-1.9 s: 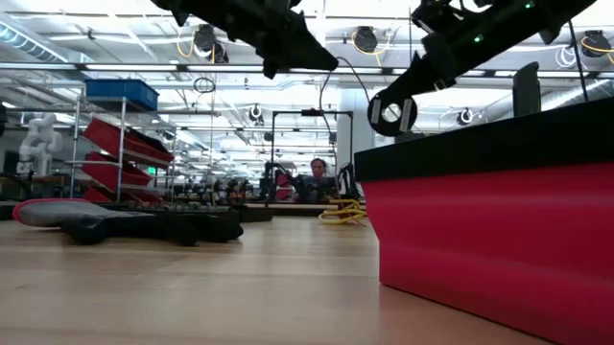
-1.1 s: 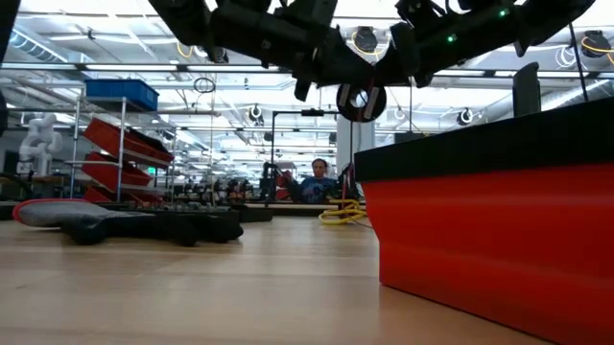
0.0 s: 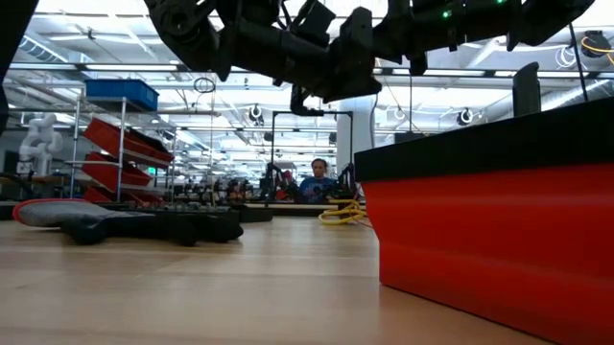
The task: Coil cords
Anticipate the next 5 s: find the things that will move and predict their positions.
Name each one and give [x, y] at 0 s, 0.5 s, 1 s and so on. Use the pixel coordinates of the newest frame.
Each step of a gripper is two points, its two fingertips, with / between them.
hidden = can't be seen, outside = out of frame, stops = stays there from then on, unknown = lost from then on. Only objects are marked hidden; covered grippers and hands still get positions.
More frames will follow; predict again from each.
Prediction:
black spool with thin red wire: [356, 59] [354, 51] [365, 31] [373, 15] [374, 15] [374, 15] [375, 20] [380, 34] [388, 60] [385, 90] [363, 111]
robot's left gripper: [379, 86]/[379, 86] [364, 105]/[369, 104] [369, 102]/[378, 101] [382, 93]/[391, 90] [402, 104]/[410, 98] [405, 120]/[414, 115] [405, 125]/[407, 124] [373, 138]/[373, 138] [316, 121]/[316, 121] [320, 86]/[320, 86] [330, 71]/[330, 71]
robot's right gripper: [353, 45]/[353, 45] [355, 40]/[355, 40] [371, 15]/[371, 15] [374, 1]/[374, 1] [374, 1]/[374, 1] [374, 2]/[374, 2] [374, 3]/[374, 3] [375, 21]/[375, 21] [380, 45]/[380, 45] [380, 74]/[380, 74] [356, 92]/[356, 92]

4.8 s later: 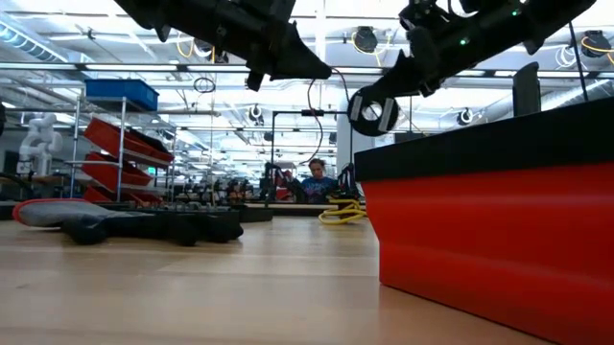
black spool with thin red wire: [373, 112] [348, 109] [339, 94] [338, 60] [338, 47] [345, 39] [353, 30] [358, 34] [368, 70] [376, 91] [389, 107]
robot's left gripper: [329, 73]/[329, 73] [347, 75]/[347, 75] [360, 89]/[360, 89] [356, 86]/[360, 83] [355, 86]/[362, 83] [355, 88]/[363, 85] [355, 95]/[359, 94] [352, 106]/[355, 105] [348, 114]/[348, 114] [351, 97]/[351, 97] [351, 102]/[353, 101]
robot's right gripper: [367, 95]/[367, 95] [346, 93]/[346, 93] [340, 82]/[340, 82] [339, 47]/[339, 47] [340, 32]/[340, 32] [353, 21]/[353, 21] [358, 11]/[358, 11] [358, 23]/[358, 23] [365, 54]/[365, 54] [374, 78]/[374, 78] [376, 98]/[376, 98]

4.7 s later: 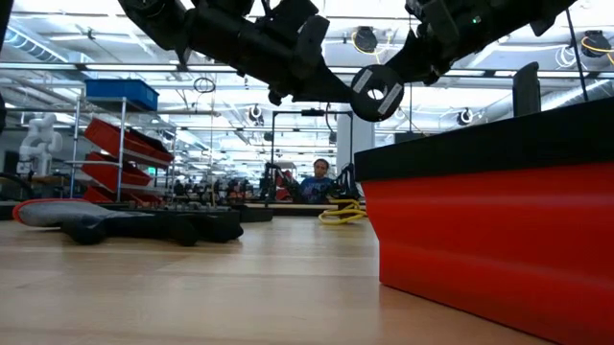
black spool with thin red wire: [377, 93] [397, 117] [416, 141] hidden hidden hidden hidden hidden hidden hidden hidden
robot's left gripper: [354, 95]/[354, 95] [350, 105]/[354, 103] [347, 111]/[351, 108] [309, 167]/[313, 167] [316, 224]/[320, 228] [318, 220]/[321, 224] [319, 210]/[323, 214] [322, 207]/[326, 211] [321, 208]/[325, 212] [321, 207]/[324, 212] [319, 203]/[323, 207]
robot's right gripper: [372, 81]/[372, 81] [379, 102]/[379, 102] [380, 129]/[380, 129] [392, 182]/[392, 182] [402, 200]/[400, 196] [406, 196]/[401, 185] [367, 161]/[367, 150] [353, 181]/[354, 172] [334, 194]/[335, 185] [341, 200]/[342, 196] [351, 196]/[351, 196]

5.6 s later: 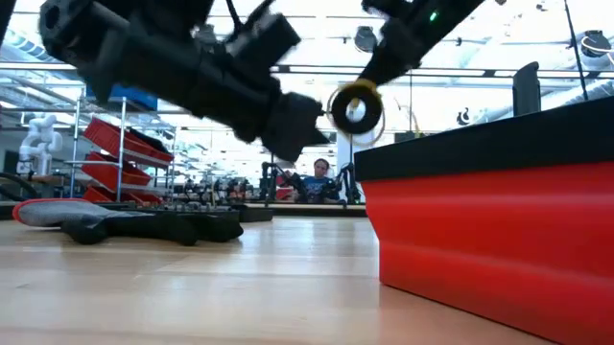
plain black spool: [356, 109] [361, 81] [366, 57] [372, 53] [364, 45] [365, 8] [375, 25] [382, 36] [377, 27] [372, 17] [367, 10]
yellow cord: [365, 115] [375, 89] [384, 68] [393, 61] [393, 46] [383, 35] [386, 29] [387, 25] [379, 32] [372, 40] [354, 44]
robot's left gripper: [321, 138]/[328, 142] [325, 17]/[333, 19] [342, 11]/[361, 17] [354, 31]/[358, 32] [385, 7]/[386, 7] [350, 66]/[350, 66] outside outside [356, 22]/[370, 17] [376, 26]/[396, 13] [387, 33]/[406, 18]
robot's right gripper: [352, 96]/[352, 96] [362, 47]/[362, 47] [362, 42]/[362, 42] [363, 40]/[363, 40] [358, 34]/[358, 34] outside [394, 35]/[394, 35] [391, 43]/[391, 43] [374, 12]/[374, 12] outside outside

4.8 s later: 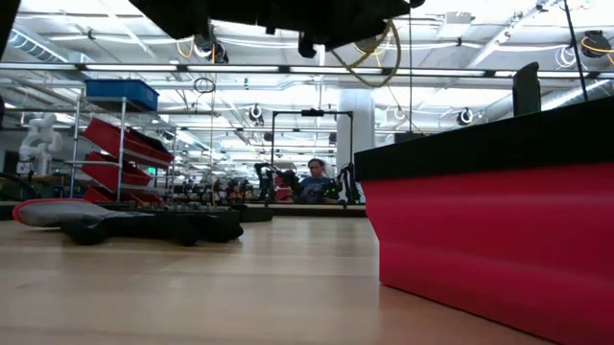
plain black spool: [369, 11] [363, 7] [357, 3] [357, 2] [366, 6] [375, 11] [376, 11] [366, 5] [358, 0] hidden hidden
yellow cord: [367, 44] [335, 43] [302, 42] [293, 57] [320, 97] [347, 137] [366, 159] [370, 152] [374, 147] stops
robot's left gripper: [388, 23]/[408, 6] [397, 3]/[399, 2] outside [324, 82]/[325, 82] [354, 15]/[365, 2] outside [372, 0]/outside outside outside stops
robot's right gripper: outside [355, 5]/[355, 5] [362, 15]/[362, 15] outside [408, 15]/[408, 15] [397, 10]/[397, 10] [392, 10]/[392, 10] [395, 39]/[393, 40] [380, 64]/[379, 67] [357, 96]/[356, 99] [383, 86]/[381, 92]

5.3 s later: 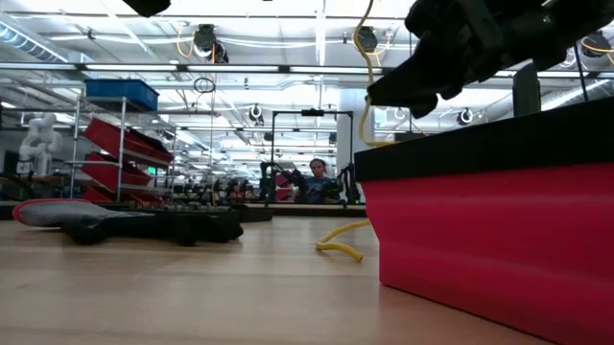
plain black spool: hidden [348, 0] [352, 14] [356, 29] [357, 19] [344, 33] [345, 53] [351, 65] [351, 66] [355, 42] [359, 23]
yellow cord: [373, 147] [362, 154] [362, 158] [363, 162] [365, 159] [367, 159] [369, 154] [380, 142] [385, 139] [379, 143] [374, 146]
robot's left gripper: outside outside [346, 23]/[346, 23] [346, 37]/[346, 37] outside outside [339, 35]/[339, 35] [346, 45]/[346, 45] [346, 47]/[346, 47] [353, 2]/[353, 2] [345, 14]/[345, 14]
robot's right gripper: [371, 92]/[368, 98] [358, 125]/[358, 125] [332, 85]/[332, 85] [357, 70]/[357, 70] [374, 113]/[374, 113] [384, 111]/[384, 111] [364, 65]/[364, 65] [351, 23]/[351, 23] [397, 49]/[397, 49] [398, 80]/[398, 80] [350, 73]/[350, 73]

